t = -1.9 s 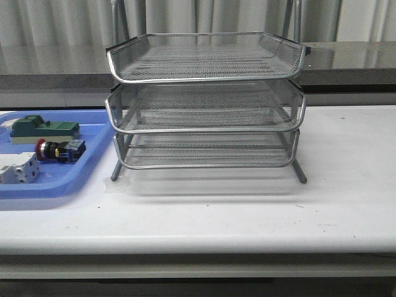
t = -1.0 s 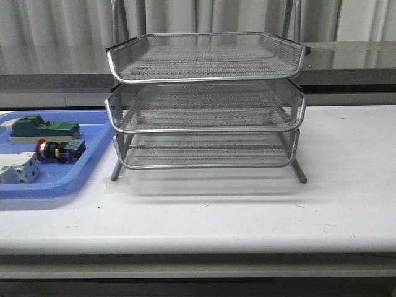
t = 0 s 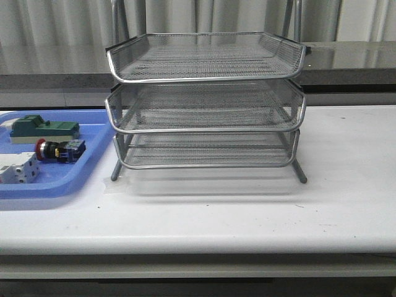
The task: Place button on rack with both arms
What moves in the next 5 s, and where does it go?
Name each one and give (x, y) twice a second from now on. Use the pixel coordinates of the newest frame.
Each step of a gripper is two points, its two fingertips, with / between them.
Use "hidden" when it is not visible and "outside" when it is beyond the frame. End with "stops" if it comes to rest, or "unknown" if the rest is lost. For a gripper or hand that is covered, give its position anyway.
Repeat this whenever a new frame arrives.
silver mesh sliding tray: (205, 107) (205, 107) (205, 107) (205, 107) (205, 107) (204, 108) (203, 110) (205, 120) (208, 128) stops
robot's right gripper: outside (391, 79)/outside (322, 109)/(350, 131) (296, 108)/(321, 126) (284, 108)/(305, 123) (291, 115)/(298, 120) (294, 123)/(300, 126) (326, 152)/(334, 156) (333, 150)/(355, 162) outside outside

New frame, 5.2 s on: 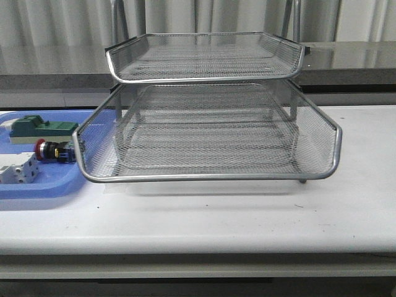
robot's left gripper: outside outside outside outside outside outside outside/(7, 59) (21, 73)/(42, 87) (58, 112)/(67, 126) (64, 136)/(69, 151) (66, 152)/(70, 164)

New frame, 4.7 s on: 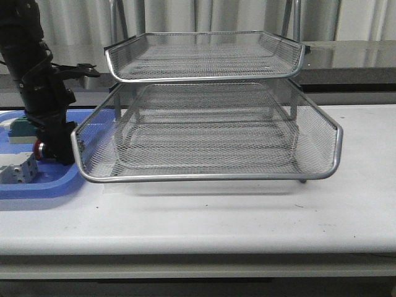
red-capped push button: (60, 151) (58, 152) (54, 97) (25, 17) (95, 28) (164, 55) (202, 120) (202, 139) stops
robot's left gripper: (65, 149)/(70, 164) (66, 153)/(69, 162) (60, 95)/(65, 102) (21, 9)/(29, 16) outside (189, 59)/(195, 67) (223, 114)/(231, 126) (222, 107)/(234, 125) outside/(151, 4) outside outside

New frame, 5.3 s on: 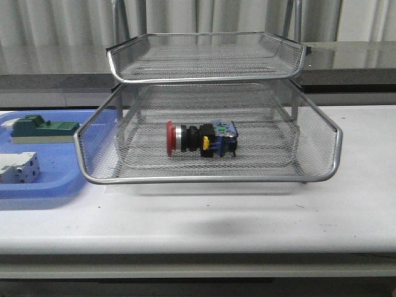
red-capped push button: (202, 139) (202, 139) (202, 139) (202, 139) (202, 139) (202, 139) (201, 138) (201, 132) (201, 109) stops
silver mesh sliding tray: (208, 131) (208, 131) (208, 131) (208, 131) (208, 131) (208, 131) (208, 131) (207, 126) (207, 110) stops
robot's right gripper: outside outside outside outside outside (333, 111)/(333, 111) (227, 216)/(227, 216) (214, 208)/(214, 208) (214, 159)/(214, 159) (219, 120)/(219, 120) (380, 5)/(380, 5)

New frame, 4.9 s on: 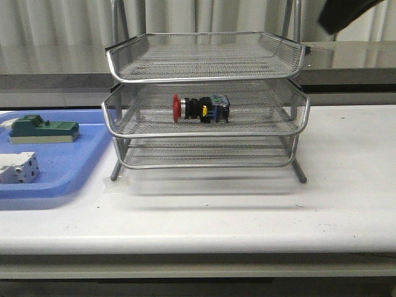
robot's right gripper: (334, 22)/(334, 22) outside outside outside outside outside outside stops

